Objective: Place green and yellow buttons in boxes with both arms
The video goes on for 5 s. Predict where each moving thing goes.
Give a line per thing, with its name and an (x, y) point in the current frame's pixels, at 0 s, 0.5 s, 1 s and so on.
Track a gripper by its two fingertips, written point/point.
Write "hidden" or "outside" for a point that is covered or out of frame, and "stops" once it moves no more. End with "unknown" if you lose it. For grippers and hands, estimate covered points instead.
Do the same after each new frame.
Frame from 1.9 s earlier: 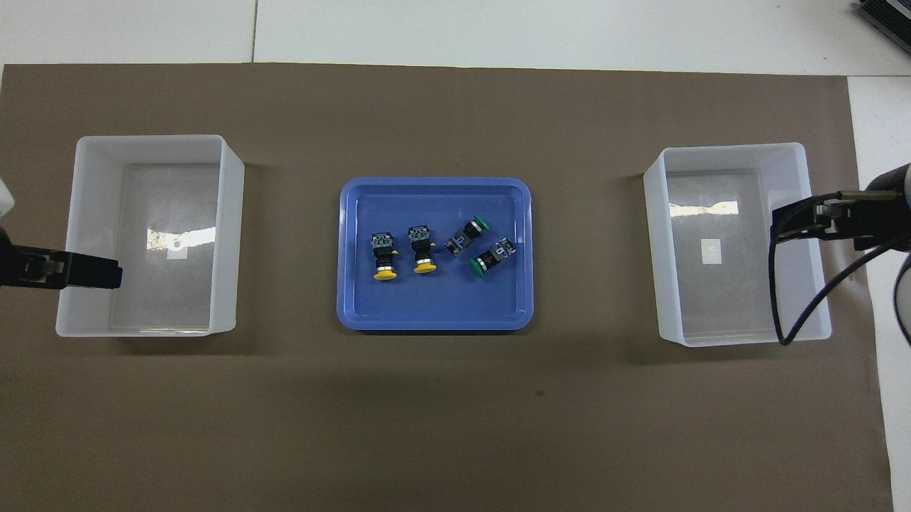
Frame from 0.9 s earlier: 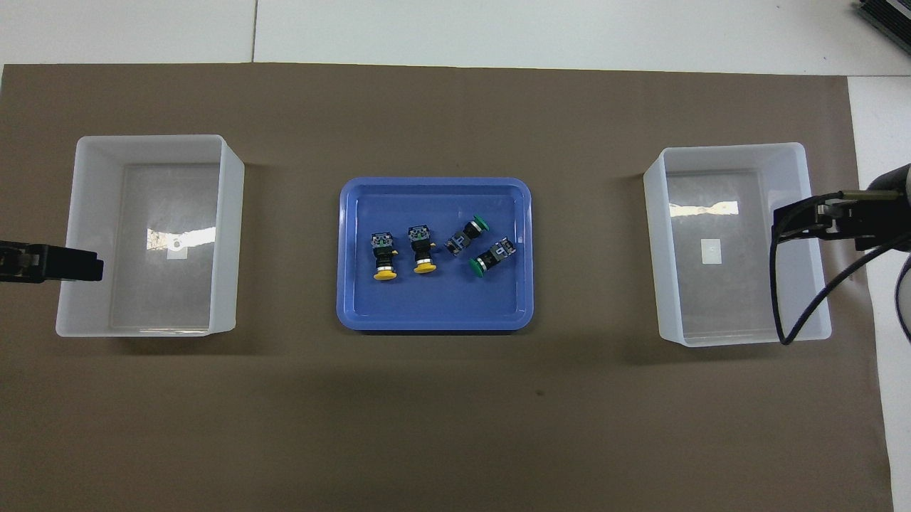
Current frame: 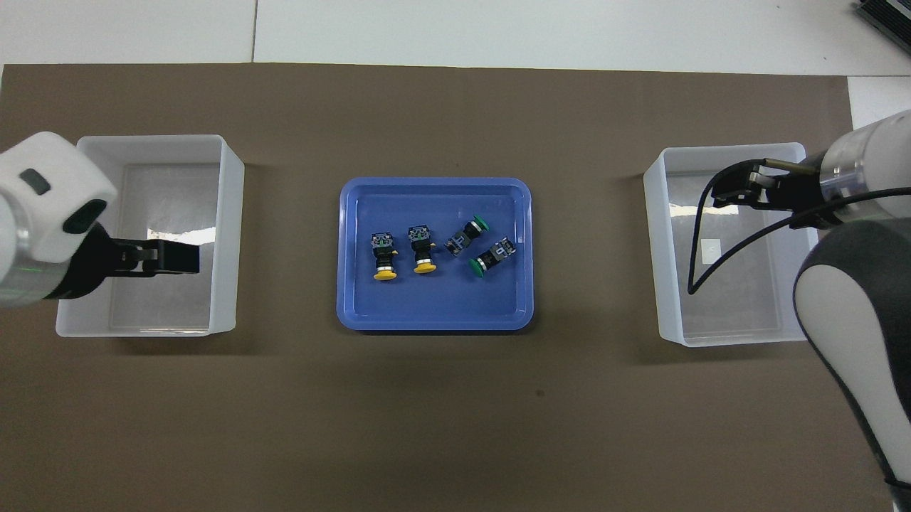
yellow push button: (383, 256) (383, 256) (383, 256) (383, 256) (383, 256) (386, 257) (389, 257) (386, 250) (340, 224) (282, 215) (178, 210)
green push button: (492, 256) (492, 256) (492, 256) (492, 256) (492, 256) (492, 256) (501, 254) (540, 247) (621, 234) (670, 241) (748, 263)
robot's left gripper: (177, 262)/(97, 266) (315, 258)/(249, 259) (378, 249)/(319, 255) (387, 244)/(333, 251) (405, 250)/(355, 255) (410, 258)/(363, 263) (398, 261)/(375, 263) (395, 259)/(379, 260) (353, 229)/(334, 232) (213, 194)/(193, 196) (162, 205)/(143, 206)
robot's right gripper: (787, 218)/(717, 198) (673, 216)/(616, 184) (593, 233)/(548, 194) (545, 257)/(510, 215) (529, 273)/(499, 232) (513, 283)/(485, 248) (505, 271)/(495, 258) (547, 255)/(537, 240) (636, 238)/(624, 224) (708, 249)/(692, 239) (765, 266)/(749, 262)

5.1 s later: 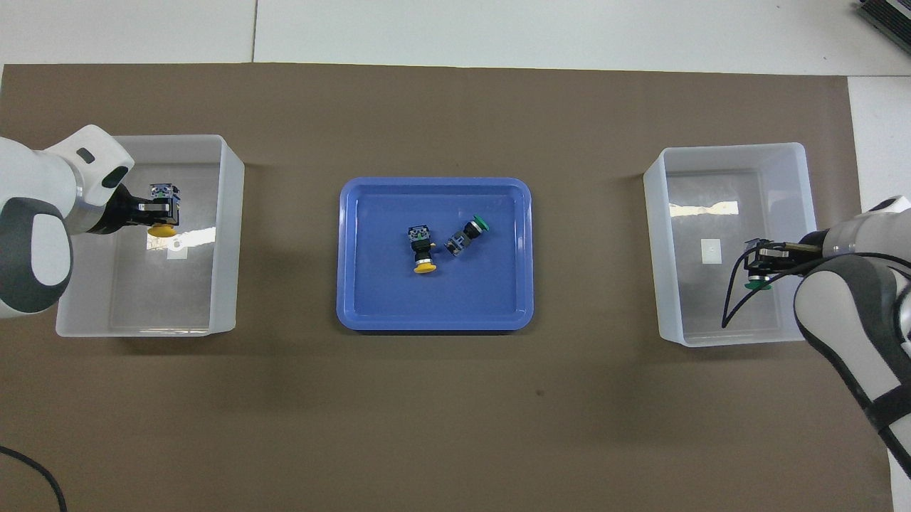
yellow push button: (164, 209) (181, 228) (192, 235) (192, 235) (192, 235) hidden hidden (192, 235) (192, 235) (192, 235) hidden
yellow push button: (421, 249) (421, 249) (421, 249) (421, 249) (421, 249) (421, 249) (421, 249) (422, 249) (422, 248) (405, 241) (357, 224)
green push button: (759, 266) (749, 267) (739, 270) (739, 270) hidden hidden hidden (739, 270) stops
robot's left gripper: (168, 211)/(149, 213) (189, 234)/(171, 235) (197, 233)/(166, 235) (177, 202)/(138, 203) (260, 195)/(222, 200) (347, 214)/(312, 221) (401, 236)/(369, 244) (435, 246)/(405, 254) (429, 251)/(412, 255) (420, 246)/(404, 250) (350, 222)/(333, 227)
robot's right gripper: (765, 266)/(749, 262) (754, 267)/(738, 265) (769, 269)/(730, 264) (768, 248)/(720, 236) (691, 257)/(641, 228) (626, 249)/(583, 210) (566, 234)/(532, 189) (525, 237)/(497, 192) (492, 247)/(465, 204) (490, 262)/(465, 221) (476, 247)/(468, 233)

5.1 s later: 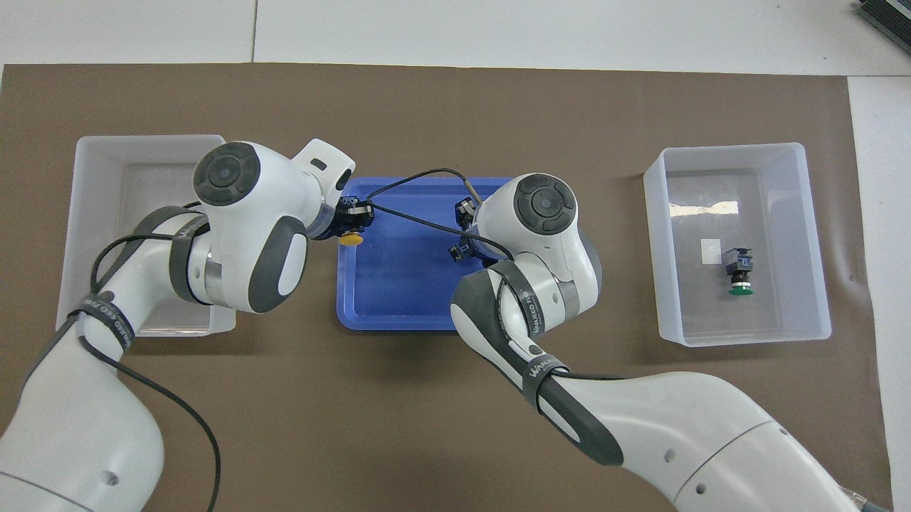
yellow push button: (350, 222) (309, 213) (158, 199) (143, 214) (142, 228) (150, 234) stops
green push button: (468, 240) (474, 235) (629, 219) (706, 244) (711, 255) stops
robot's left gripper: (339, 221)/(321, 225) (251, 209)/(232, 212) (159, 208)/(139, 208) (154, 221)/(134, 222) (150, 236)/(132, 237) (157, 235)/(126, 236) (125, 214)/(85, 213) (103, 202)/(54, 197) (104, 232)/(44, 222) (123, 267)/(60, 258) (118, 264)/(37, 253)
robot's right gripper: (477, 244)/(469, 230) (548, 225)/(538, 210) (667, 226)/(652, 215) (717, 245)/(701, 237) (714, 254)/(699, 248) (729, 259)/(697, 247) (758, 241)/(711, 222) (781, 220)/(723, 208) (791, 235)/(726, 225) (827, 242)/(755, 230) (839, 241)/(765, 234)

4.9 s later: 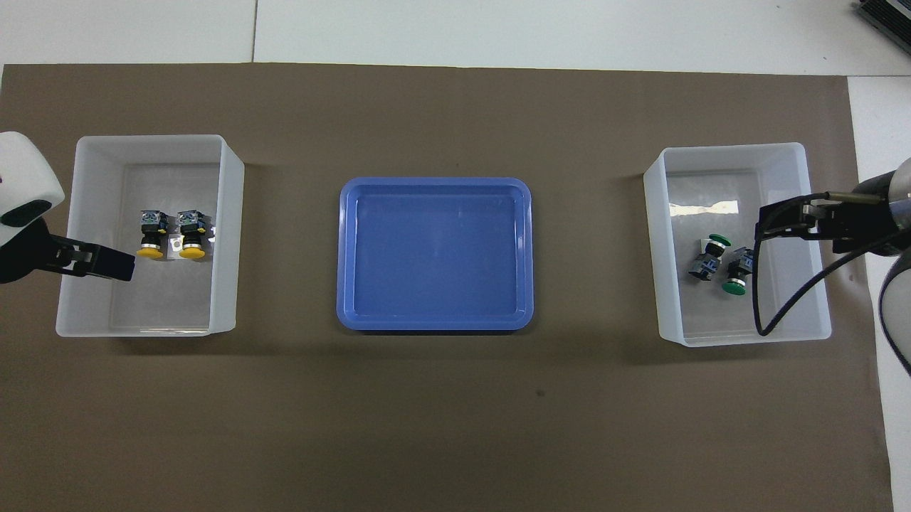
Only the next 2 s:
robot's left gripper: (123, 268)/(44, 257) (100, 254)/(14, 242) stops

